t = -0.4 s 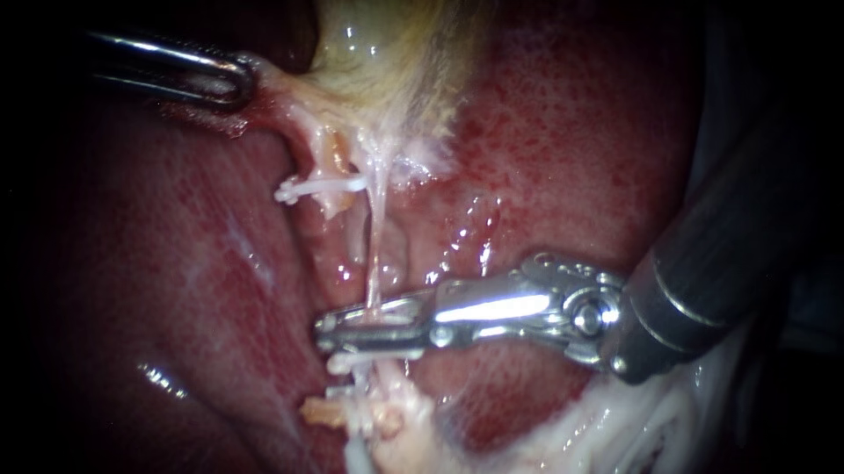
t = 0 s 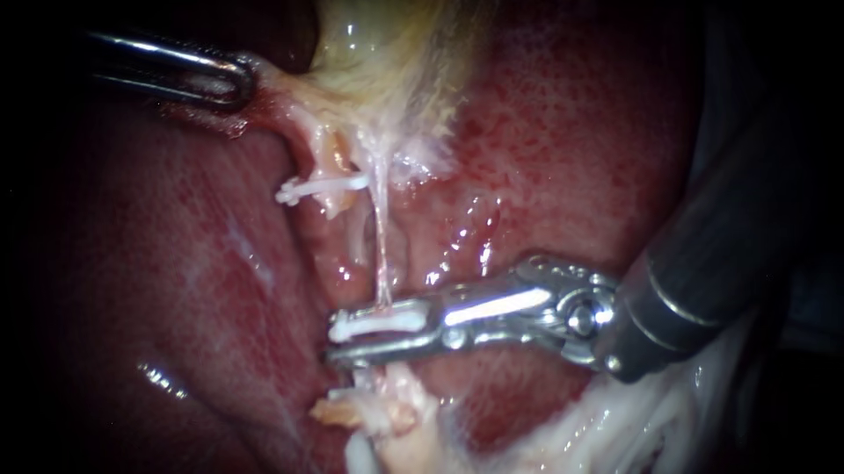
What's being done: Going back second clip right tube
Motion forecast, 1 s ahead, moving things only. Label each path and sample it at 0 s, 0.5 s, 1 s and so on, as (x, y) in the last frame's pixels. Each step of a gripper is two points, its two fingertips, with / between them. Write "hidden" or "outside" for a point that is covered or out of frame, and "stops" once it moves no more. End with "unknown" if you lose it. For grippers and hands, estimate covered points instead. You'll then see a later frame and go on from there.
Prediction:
white surgical clip: (378, 324) (392, 309) (392, 309)
right gripper: (334, 317)/(326, 357) (391, 276)/(388, 337) (497, 241)/(492, 320)

